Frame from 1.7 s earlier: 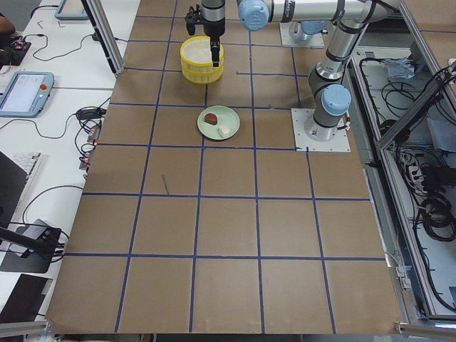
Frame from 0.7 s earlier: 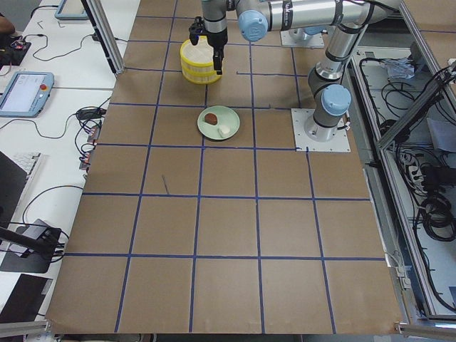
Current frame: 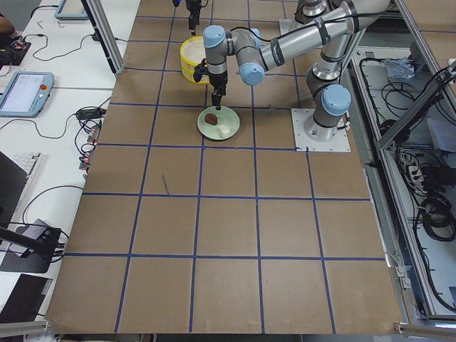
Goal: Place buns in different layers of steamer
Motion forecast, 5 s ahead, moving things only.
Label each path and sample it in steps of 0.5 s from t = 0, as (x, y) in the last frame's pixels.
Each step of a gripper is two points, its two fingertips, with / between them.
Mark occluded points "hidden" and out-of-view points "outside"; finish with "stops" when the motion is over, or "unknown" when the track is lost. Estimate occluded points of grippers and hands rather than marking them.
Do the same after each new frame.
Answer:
white bun: (224, 131) (224, 131) (224, 131) (224, 131) (224, 131) (224, 131) (211, 114) (203, 95) (200, 80) (198, 65) hidden
yellow steamer layer with white liner: (202, 55) (202, 55) (202, 55) (201, 51) (197, 34) (193, 17) (193, 8) (194, 7) (195, 8) (195, 9) (195, 13)
robot's left gripper: (219, 109)/(224, 96) (220, 124)/(226, 111) (219, 132)/(226, 119) (219, 134)/(226, 121) (221, 134)/(227, 124) (225, 132)/(226, 131) (211, 118)/(212, 118) (198, 79)/(198, 78) (195, 61)/(195, 60) (195, 54)/(194, 49) (198, 65)/(196, 50)
robot's right gripper: (194, 36)/(197, 26) (196, 44)/(200, 34) (198, 46)/(200, 38) (201, 43)/(201, 42) (205, 32)/(205, 31) (199, 8)/(200, 7) outside outside stops

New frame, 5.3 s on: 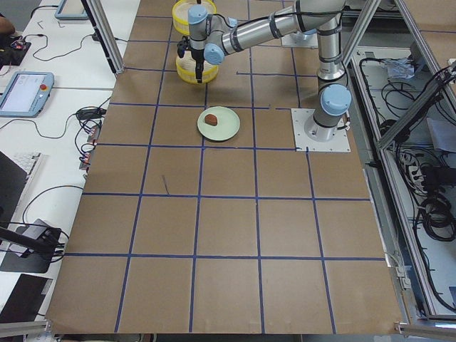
brown bun: (211, 119) (211, 119) (211, 119) (210, 118) (209, 117) (207, 105) (203, 84) (200, 64) (196, 51) (192, 40) (189, 31)
yellow steamer layer with white liner: (194, 17) (194, 30) (193, 43) (194, 50) (195, 52) (196, 53) stops
robot's left gripper: (200, 82)/(202, 70) (212, 110)/(213, 97) (214, 120)/(217, 107) (211, 124)/(214, 111) (210, 123)/(213, 115) (206, 109)/(206, 108) (200, 85)/(200, 83) (198, 66)/(198, 64) (200, 38)/(200, 37) (194, 33)/(194, 32) (188, 34)/(189, 33)
robot's right gripper: (199, 4)/(200, 3) (201, 22)/(201, 21) (200, 34)/(201, 33) (202, 39)/(202, 38) (203, 40)/(203, 39) (203, 42)/(204, 41) (204, 42)/(204, 41) (204, 42)/(205, 41) (204, 43)/(206, 40) (197, 20)/(202, 12) outside

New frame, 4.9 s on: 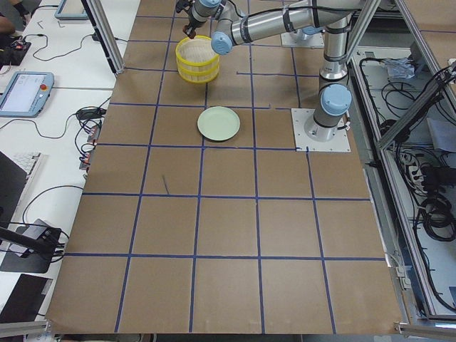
brown bun: (189, 31) hidden hidden (185, 56) stops
robot's left gripper: (189, 34)/(190, 32) (187, 38)/(191, 31) (187, 43)/(195, 28) (188, 43)/(196, 28) (184, 39)/(195, 26) (197, 42)/(206, 27) (215, 61)/(220, 45) (221, 70)/(223, 55) (221, 68)/(223, 54) (221, 64)/(223, 49) (222, 64)/(224, 48)

